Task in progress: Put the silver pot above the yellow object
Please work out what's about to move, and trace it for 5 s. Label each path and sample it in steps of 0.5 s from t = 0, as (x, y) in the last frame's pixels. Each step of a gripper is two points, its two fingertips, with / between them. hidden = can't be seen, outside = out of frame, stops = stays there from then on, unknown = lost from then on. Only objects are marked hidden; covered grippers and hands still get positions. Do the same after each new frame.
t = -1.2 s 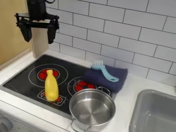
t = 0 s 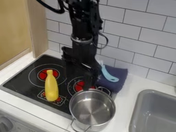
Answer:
silver pot: (92, 110) (92, 110) (93, 111) (97, 112) (98, 98) (71, 63) (62, 57) (58, 59) (56, 61) stops
black robot gripper: (69, 81)/(86, 90) (70, 92)/(88, 104) (74, 101)/(87, 111) (80, 106)/(84, 108) (77, 94)/(81, 96) (52, 65)/(56, 65) (44, 60)/(48, 58) (41, 61)/(46, 59) (37, 64)/(44, 62) (35, 62)/(49, 63) (37, 57)/(57, 60)

